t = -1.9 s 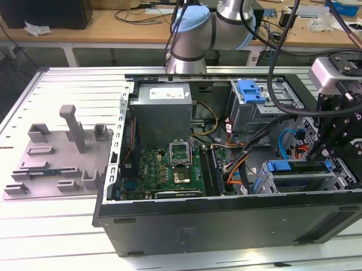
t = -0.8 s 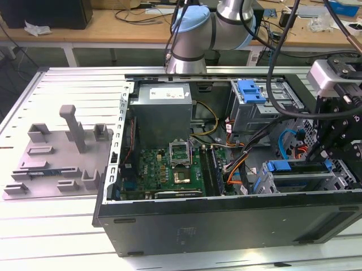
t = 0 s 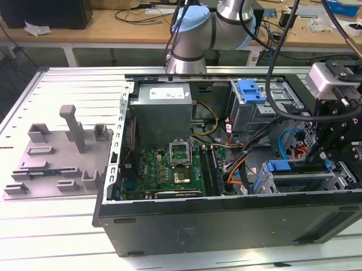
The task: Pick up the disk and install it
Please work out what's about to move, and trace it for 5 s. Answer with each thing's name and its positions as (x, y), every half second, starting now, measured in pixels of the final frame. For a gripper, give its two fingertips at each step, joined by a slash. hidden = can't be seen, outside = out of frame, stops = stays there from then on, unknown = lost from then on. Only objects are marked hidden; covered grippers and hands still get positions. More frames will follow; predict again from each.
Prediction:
gripper: (314, 156)/(316, 159) (314, 157)/(315, 160) (313, 157)/(315, 161) (313, 158)/(314, 161) (313, 157)/(315, 161) (317, 146)/(323, 156) (324, 140)/(329, 150) stops

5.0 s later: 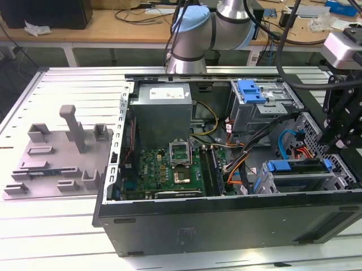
gripper: (325, 140)/(331, 150) (325, 141)/(332, 150) (323, 136)/(329, 144) (320, 131)/(327, 139) (318, 127)/(325, 133) (318, 127)/(325, 133) (313, 125)/(320, 130) (311, 125)/(318, 130) (309, 126)/(317, 131) (307, 127)/(314, 132) (304, 128)/(311, 133)

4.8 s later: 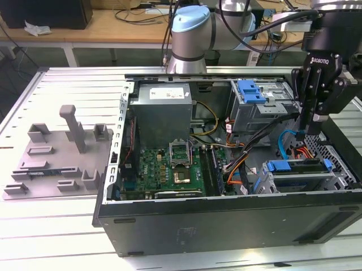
gripper: (305, 128)/(312, 133) (303, 129)/(310, 134) (302, 130)/(309, 135) (300, 132)/(307, 136) (300, 133)/(307, 137) (300, 133)/(307, 138) (300, 134)/(307, 139) (302, 137)/(304, 138) stops

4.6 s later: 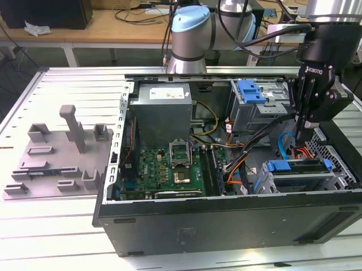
blue SATA cable connector: (299, 140) (298, 142) (298, 144) (298, 146) (298, 148) (298, 149) (298, 151) (298, 152) stops
gripper: (302, 137)/(304, 138) (302, 139)/(304, 141) (303, 141)/(305, 143) (304, 143)/(306, 145) (305, 144)/(307, 146) (305, 145)/(307, 148) (306, 147)/(307, 149) (306, 148)/(308, 151) stops

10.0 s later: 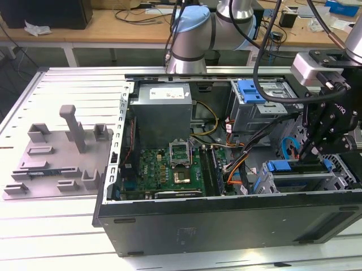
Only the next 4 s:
gripper: (307, 154)/(308, 157) (306, 154)/(308, 157) (306, 155)/(308, 157) (305, 156)/(307, 158) (305, 157)/(306, 159) (304, 157)/(306, 160) (304, 154)/(308, 161) (307, 147)/(313, 156) (306, 145)/(311, 154)

